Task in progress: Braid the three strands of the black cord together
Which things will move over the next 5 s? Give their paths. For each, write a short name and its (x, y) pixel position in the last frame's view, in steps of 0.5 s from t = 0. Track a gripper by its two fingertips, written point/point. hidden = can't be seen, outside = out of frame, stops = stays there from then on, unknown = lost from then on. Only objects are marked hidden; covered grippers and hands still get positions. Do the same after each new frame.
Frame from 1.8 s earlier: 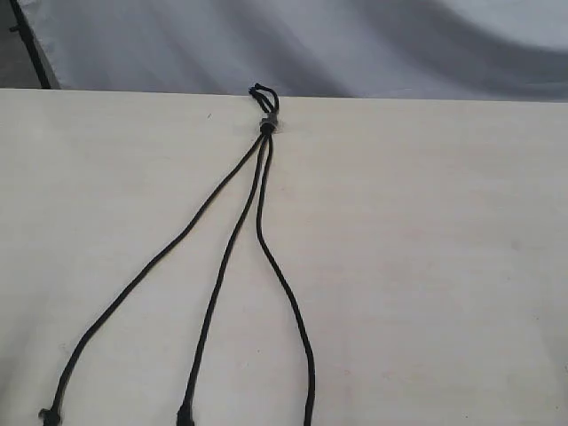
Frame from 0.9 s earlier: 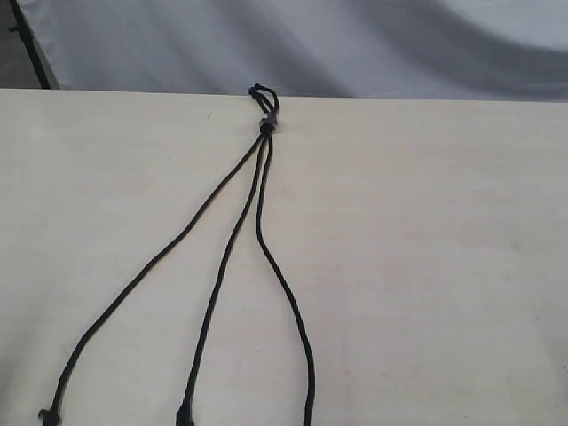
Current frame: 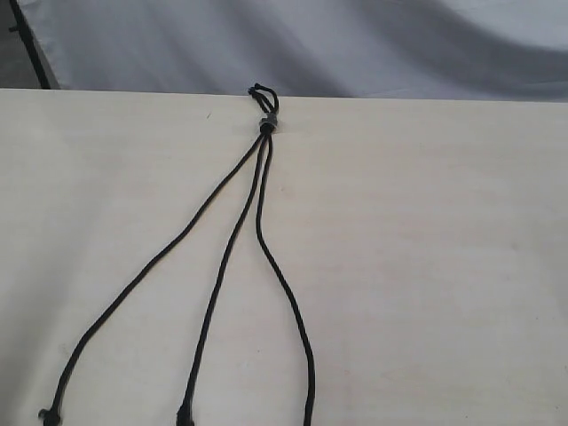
black three-strand cord: (226, 257) (226, 257) (226, 257) (226, 257) (230, 252) (268, 230) (291, 238) (299, 244) stops
left gripper: outside outside outside outside outside outside outside outside (169, 231)/(177, 174) (299, 282)/(319, 242) (322, 288)/(354, 278)
right gripper: outside (410, 247)/(404, 192) (256, 316)/(234, 272) (201, 351)/(196, 320) (222, 312)/(219, 303) (428, 169)/(424, 163) (483, 230)/(480, 223) (472, 235)/(470, 204) (530, 128)/(530, 78) (546, 106)/(548, 51) (541, 112)/(543, 57)

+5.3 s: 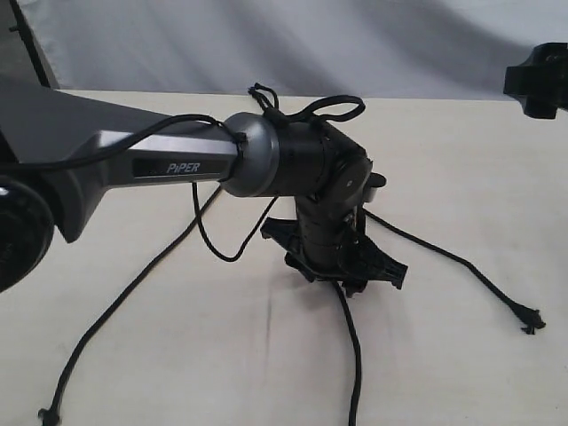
black three-strand cord: (300, 245) (274, 240) (252, 225) (244, 227) (247, 243) (290, 250) (284, 251) stops
left gripper: (315, 282)/(353, 293) (306, 263)/(312, 263) (227, 176)/(233, 177) (153, 182)/(158, 184) (172, 249)/(177, 251) (213, 269)/(218, 269) (168, 260)/(178, 261) (148, 259)/(166, 259) (71, 176)/(99, 160) (31, 155)/(58, 138) (31, 155)/(58, 138)
right gripper: (537, 115)/(540, 60) (534, 114)/(538, 58) (534, 113)/(538, 57) (534, 113)/(538, 57) (534, 113)/(538, 57) (534, 113)/(538, 57) (534, 115)/(538, 59) (500, 144)/(498, 89) (327, 275)/(302, 226) (311, 356)/(289, 316) (337, 348)/(332, 344)

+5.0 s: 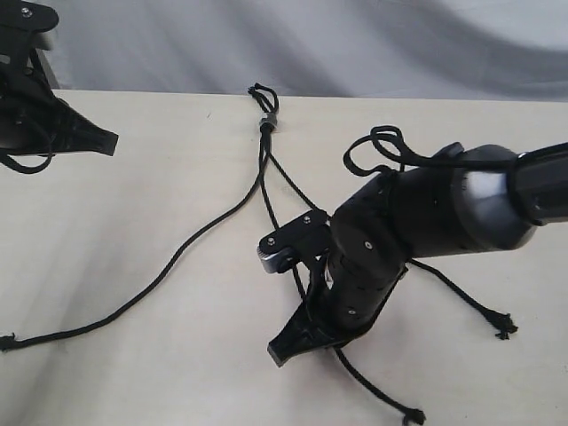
black three-strand cord: (284, 252) (286, 229) (289, 231) (265, 236) (273, 227) (275, 241) (275, 241) (271, 241) (266, 241) (257, 236) (240, 227)
left gripper: (31, 155)/(58, 138) (31, 155)/(58, 138) (31, 155)/(58, 138) (31, 155)/(58, 138) (31, 155)/(58, 138) (34, 155)/(60, 138) (241, 259)/(264, 217) (261, 275)/(276, 250) (280, 290)/(288, 283) (263, 275)/(268, 276) (162, 217)/(167, 218)
right gripper: (337, 348)/(332, 344) (387, 241)/(383, 235) (408, 263)/(403, 259) (382, 241)/(378, 236) (444, 186)/(439, 181) (421, 256)/(415, 246) (479, 129)/(467, 82) (470, 136)/(459, 88) (461, 143)/(451, 93) (457, 146)/(448, 96) (455, 145)/(446, 94)

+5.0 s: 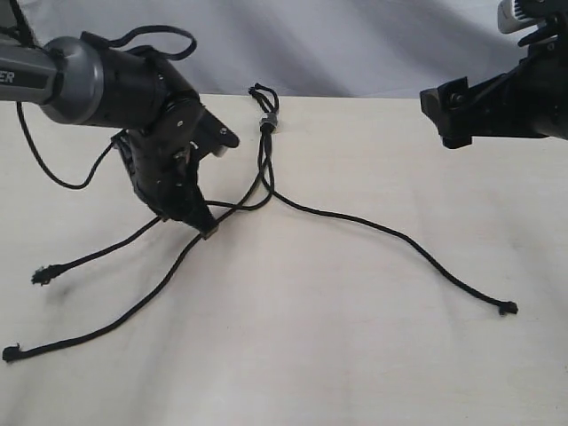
black three-strand cord: (240, 227) (233, 241) (264, 250) (256, 250) (255, 250) (255, 250) (256, 250) (266, 248) (280, 243) (286, 244) (278, 247)
left gripper: (162, 217)/(167, 218) (177, 280)/(183, 280) (206, 265)/(211, 265) (162, 264)/(167, 264) (162, 264)/(181, 273) (11, 122)/(37, 105) stops
right gripper: (455, 145)/(446, 94) (453, 140)/(444, 90) (452, 139)/(443, 88) (452, 138)/(443, 88) (448, 130)/(446, 77) (229, 313)/(206, 268) (222, 342)/(208, 317) (261, 306)/(255, 304) (315, 243)/(310, 240) (347, 247)/(341, 244) (344, 244)/(338, 241)

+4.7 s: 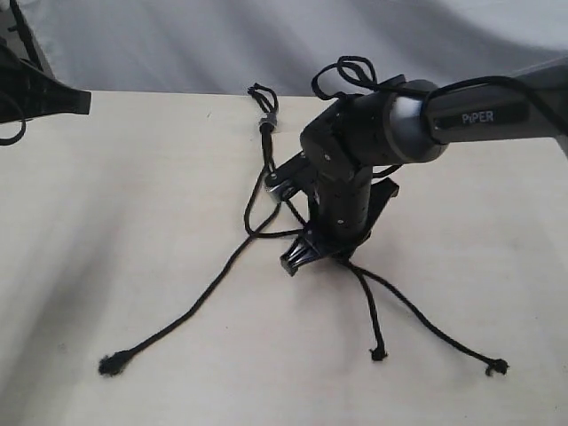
black three-strand cord: (288, 247) (271, 247) (266, 250) (265, 252) (264, 253) (264, 254) (264, 254) (254, 256) (241, 253) (231, 250) (239, 256)
left gripper: (11, 121)/(37, 103) (11, 121)/(37, 103) (11, 121)/(37, 103) (11, 121)/(37, 103) (12, 117)/(39, 100) (121, 168)/(146, 131) (228, 248)/(261, 238) (255, 293)/(275, 301) (237, 275)/(243, 276) (195, 253)/(201, 254) (202, 271)/(208, 272)
right gripper: (344, 261)/(338, 258) (344, 232)/(338, 229) (359, 217)/(353, 215) (359, 230)/(353, 226) (346, 197)/(328, 177) (396, 130)/(383, 93) (492, 99)/(489, 51) (530, 97)/(528, 43) stops

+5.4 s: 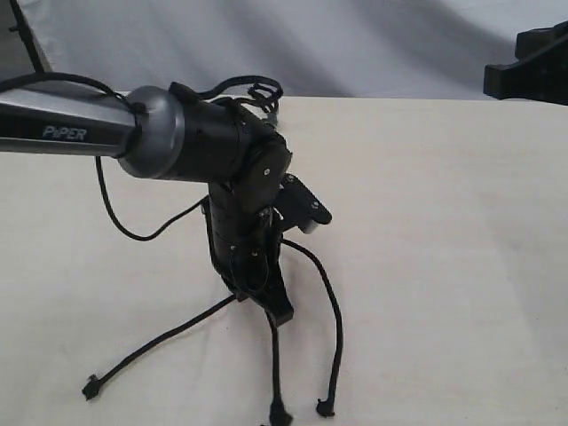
black three-strand cord: (254, 264) (243, 265) (243, 265) (243, 265) (243, 265) (243, 263) (246, 251) (253, 253) (244, 267) (245, 268) (254, 264)
left gripper: (237, 297)/(242, 298) (198, 270)/(204, 272) (200, 271)/(200, 269) (185, 229)/(169, 205) (57, 138)/(87, 119) (31, 124)/(60, 105) stops
right gripper: (529, 96)/(527, 43) (526, 97)/(525, 44) (517, 103)/(515, 51) (483, 126)/(479, 77) (320, 250)/(314, 207) (235, 344)/(248, 330) (268, 279)/(263, 277) (310, 270)/(304, 269) (284, 303)/(278, 302) (301, 286)/(296, 284) (340, 257)/(335, 255)

